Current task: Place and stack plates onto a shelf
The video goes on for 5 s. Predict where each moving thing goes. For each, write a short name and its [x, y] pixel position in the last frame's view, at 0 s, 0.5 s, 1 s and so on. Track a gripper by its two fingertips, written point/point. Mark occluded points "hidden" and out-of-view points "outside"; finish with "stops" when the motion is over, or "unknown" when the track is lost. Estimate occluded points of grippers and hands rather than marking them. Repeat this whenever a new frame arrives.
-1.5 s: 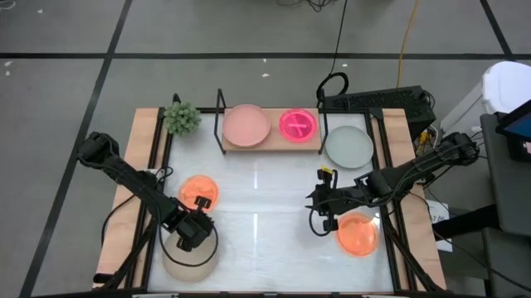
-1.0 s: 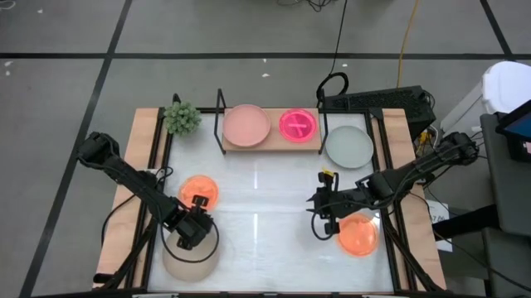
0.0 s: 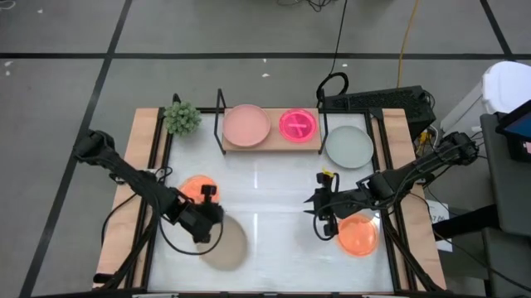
beige plate: [222, 243] [239, 211] [257, 179] [263, 171] [268, 170] [272, 170] [280, 175] [287, 181] [290, 182] [293, 179] [297, 182]
robot's left gripper: [223, 213]/[223, 213] [239, 171]/[239, 171] [239, 153]/[239, 154] [239, 153]/[240, 153] [248, 155]/[248, 156] [249, 157]/[249, 157] [250, 163]/[257, 174] [251, 183]/[256, 200] [253, 207]/[252, 223] [270, 202]/[267, 207] [277, 190]/[273, 193]
robot's right gripper: [304, 210]/[304, 203] [300, 189]/[302, 182] [294, 176]/[298, 170] [292, 176]/[296, 170] [293, 170]/[297, 165] [298, 163]/[298, 163] [303, 160]/[303, 160] [308, 164]/[308, 164] [309, 161]/[309, 161] [311, 162]/[311, 162] [316, 164]/[316, 164]

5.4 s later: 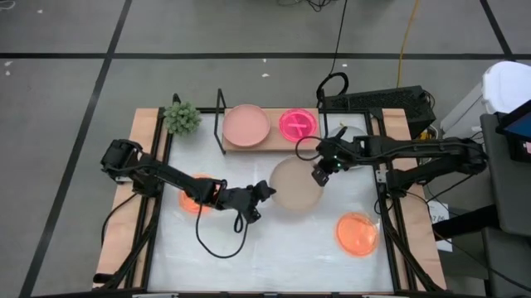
beige plate: [296, 184] [295, 189] [295, 189] [293, 185] [282, 154] [265, 121] [256, 113] [246, 116] [246, 120] stops
robot's left gripper: [275, 191]/[272, 192] [274, 198]/[272, 198] [274, 199]/[273, 200] [274, 198]/[273, 199] [271, 175]/[270, 177] [260, 141]/[260, 144] [258, 132]/[259, 135] [252, 134]/[252, 137] [248, 138]/[248, 141] stops
robot's right gripper: [315, 167]/[315, 167] [310, 169]/[311, 168] [295, 158]/[299, 150] [307, 159]/[309, 147] [306, 196]/[306, 179] [315, 217]/[313, 199] stops

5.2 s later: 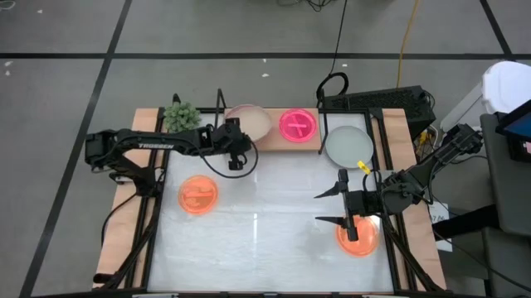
robot's left gripper: [248, 142]/[248, 144] [248, 140]/[248, 146] [249, 141]/[250, 150] [255, 162]/[257, 171] [255, 202]/[254, 211] [251, 214]/[251, 224] [251, 223]/[250, 233] stops
robot's right gripper: [316, 217]/[313, 199] [316, 217]/[313, 199] [316, 217]/[313, 199] [315, 218]/[313, 200] [312, 227]/[310, 210] [314, 239]/[315, 224] [343, 262]/[346, 250] [352, 260]/[355, 249] [354, 252]/[355, 247] [356, 251]/[356, 250] [351, 248]/[351, 248]

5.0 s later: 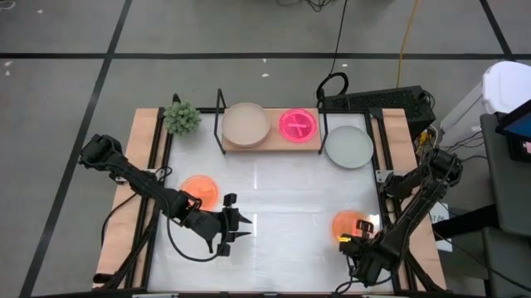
translucent orange plate: [352, 228] [325, 221] [308, 196] [291, 170] [279, 148] [283, 136] [288, 125] [291, 121] stops
robot's left gripper: [252, 223]/[251, 233] [248, 221]/[247, 231] [243, 216]/[243, 225] [239, 217]/[239, 226] [240, 215]/[241, 225] [243, 205]/[245, 214] [244, 199]/[245, 207] stops
robot's right gripper: [351, 248]/[351, 248] [334, 238]/[334, 238] [317, 211]/[317, 211] [299, 184]/[299, 184] [285, 163]/[285, 163] [288, 142]/[288, 142] [292, 133]/[292, 133] [295, 135]/[295, 135] stops

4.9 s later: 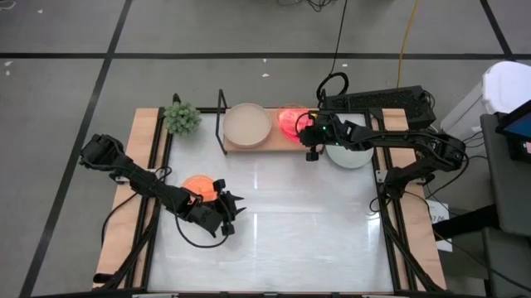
grey-green plate: [349, 147] [349, 147] [349, 147] [349, 147] [349, 147] [349, 147] [349, 147] [349, 148] [346, 156] [338, 171] [318, 185]
robot's right gripper: [296, 134]/[296, 134] [296, 135]/[296, 133] [297, 139]/[297, 134] [295, 146]/[295, 139] [312, 168]/[313, 161] [330, 166]/[333, 160] [335, 165]/[338, 159] [339, 168]/[342, 163] [342, 173]/[343, 172] [332, 192]/[333, 192] [323, 205]/[323, 205]

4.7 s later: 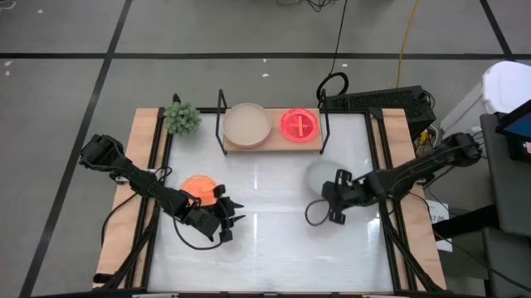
grey-green plate: [329, 180] [311, 187] [300, 191] [294, 195] [289, 196] [285, 195] [285, 196] [285, 194] [282, 187] [278, 176] [271, 143]
robot's left gripper: [244, 207]/[245, 216] [249, 205]/[250, 214] [258, 200]/[259, 214] [266, 200]/[263, 214] [267, 190]/[265, 204] [269, 193]/[265, 211] [272, 207]/[269, 213] [269, 215]/[268, 216] [269, 214]/[269, 214] [266, 203]/[266, 204] [268, 169]/[268, 169]
robot's right gripper: [327, 198]/[327, 198] [319, 209]/[319, 209] [312, 213]/[312, 213] [307, 216]/[307, 216] [305, 216]/[305, 216] [301, 216]/[301, 216] [303, 215]/[303, 215] [299, 216]/[298, 214] [288, 214]/[286, 199] [302, 206]/[301, 191] [304, 210]/[303, 198]

